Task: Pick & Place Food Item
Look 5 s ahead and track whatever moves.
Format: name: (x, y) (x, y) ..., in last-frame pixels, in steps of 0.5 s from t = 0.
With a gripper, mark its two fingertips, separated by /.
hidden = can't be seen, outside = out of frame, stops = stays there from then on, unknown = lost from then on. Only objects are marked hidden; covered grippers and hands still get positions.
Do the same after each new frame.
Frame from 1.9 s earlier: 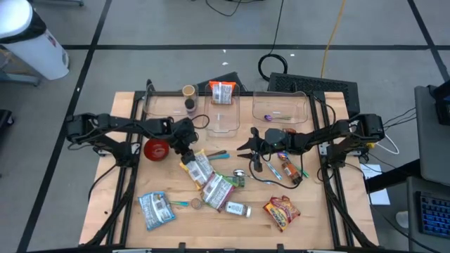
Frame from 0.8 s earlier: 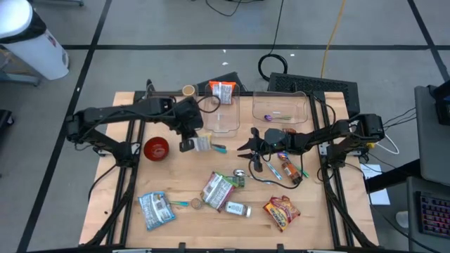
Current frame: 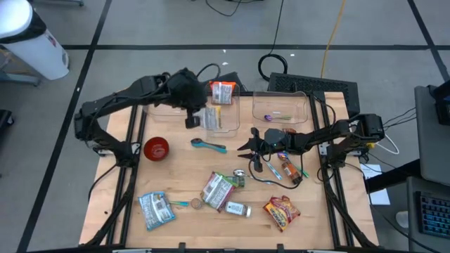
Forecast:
yellow snack bag: (208, 118) (214, 109) (219, 100) (221, 97) (221, 98) (221, 99) stops
robot's left gripper: (206, 106)/(206, 106) (217, 88)/(217, 88) (218, 89)/(218, 89) (219, 87)/(219, 87) (219, 89)/(219, 89) (219, 90)/(219, 90) (219, 89)/(219, 90) (215, 81)/(216, 85) (207, 90)/(207, 95) (201, 111)/(201, 115) (206, 127)/(207, 131)

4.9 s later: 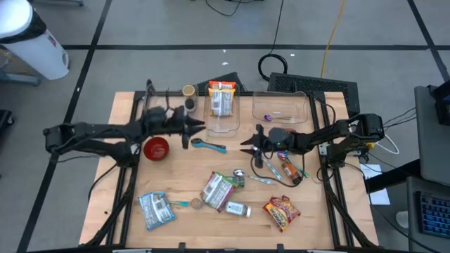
metal spoon with patterned blue handle: (268, 164) (268, 164) (268, 164) (268, 164) (268, 164) (269, 160) (266, 144) (269, 130) (273, 115) (276, 103) (276, 108)
iridescent spoon with green handle: (293, 165) (293, 165) (293, 165) (293, 165) (293, 165) (293, 165) (300, 160) stops
robot's left gripper: (205, 123)/(206, 128) (207, 138)/(207, 143) (207, 133)/(207, 138) (209, 125)/(210, 135) stops
robot's right gripper: (240, 149)/(240, 144) (236, 145)/(237, 140) (252, 147)/(252, 138) (260, 158)/(263, 150) (259, 158)/(263, 151) (262, 152)/(263, 151) (256, 139)/(256, 139) (263, 116)/(263, 116) (272, 100)/(272, 100) (272, 103)/(272, 103) (268, 111)/(268, 111)

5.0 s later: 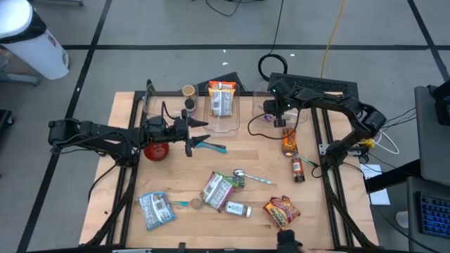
robot's left gripper: (209, 124)/(211, 136) (209, 124)/(211, 136) (209, 125)/(211, 136) (209, 125)/(211, 136) (206, 125)/(208, 137) (194, 133)/(196, 144) (197, 153)/(197, 164) (202, 165)/(202, 176) (196, 172)/(198, 183) (201, 170)/(204, 181) (203, 166)/(205, 178)
robot's right gripper: (268, 111)/(268, 111) (268, 115)/(268, 115) (265, 114)/(265, 113) (263, 112)/(264, 107) (258, 110)/(259, 104) (242, 136)/(241, 127) (234, 156)/(232, 145) (244, 179)/(241, 169) (246, 182)/(243, 172) (250, 181)/(249, 171) (252, 180)/(252, 171)

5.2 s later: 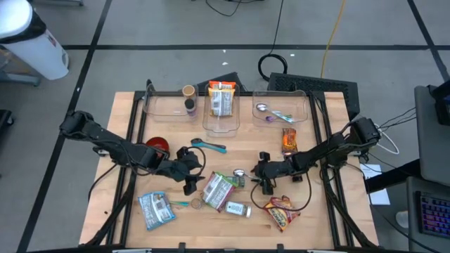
metal spoon with patterned teal handle: (252, 178) (255, 174) (258, 157) (267, 133) (276, 108) (275, 111) stops
green spice bottle: (233, 181) (232, 189) stops
robot's left gripper: (203, 166)/(205, 178) (203, 167)/(205, 178) (203, 166)/(206, 177) (208, 161)/(210, 172) (214, 150)/(216, 162) (216, 145)/(217, 157) (217, 140)/(218, 152) (218, 138)/(218, 150) (218, 138)/(218, 150) (216, 135)/(216, 147) (206, 137)/(206, 149)
robot's right gripper: (253, 179)/(253, 171) (254, 175)/(254, 174) (256, 158)/(256, 157) (267, 128)/(267, 127) (277, 109)/(278, 108) (274, 107)/(275, 107) (274, 112)/(274, 111) (274, 112)/(274, 111) (273, 112)/(274, 109) (269, 108)/(272, 101) (258, 133)/(259, 125)

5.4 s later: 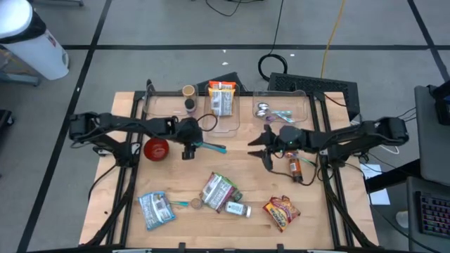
gray plastic spoon: (208, 143) (210, 141) (212, 140) (214, 151) (221, 147) (230, 138) (233, 137) (234, 137) (234, 138) (238, 132) (243, 125)
teal plastic spoon: (209, 147) (212, 143) (214, 145) (218, 153) stops
robot's left gripper: (198, 137)/(198, 147) (199, 135)/(200, 144) (197, 141)/(198, 146) (197, 150)/(197, 151) (205, 146)/(205, 146) (216, 130)/(216, 131) (217, 131)/(217, 132) (217, 132)/(217, 133) (219, 128)/(220, 134) (223, 118)/(224, 129) (225, 112)/(225, 124)
robot's right gripper: (247, 152)/(248, 144) (246, 154)/(246, 147) (247, 154)/(247, 146) (247, 153)/(247, 146) (246, 153)/(246, 145) (242, 146)/(244, 137) (244, 145)/(245, 138) (245, 141)/(245, 140) (245, 141)/(245, 141) (247, 135)/(247, 135) (253, 127)/(253, 127)

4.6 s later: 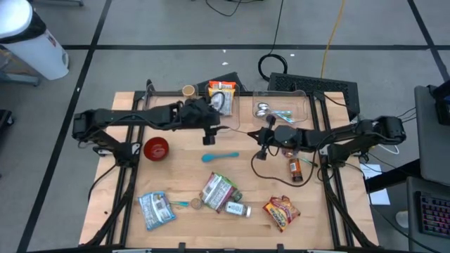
gray plastic spoon: (238, 131) (244, 122) (251, 107) (262, 98) (270, 98) (277, 103) (278, 107) stops
robot's left gripper: (223, 115)/(224, 126) (225, 111)/(226, 123) (226, 115)/(228, 126) (226, 127)/(226, 137) (226, 134)/(226, 145) stops
robot's right gripper: (248, 133)/(248, 133) (254, 124)/(254, 124) (261, 111)/(261, 111) (270, 102)/(270, 102) (278, 102)/(278, 102) (284, 106)/(284, 106) (283, 110)/(283, 110) (281, 111)/(281, 111) stops

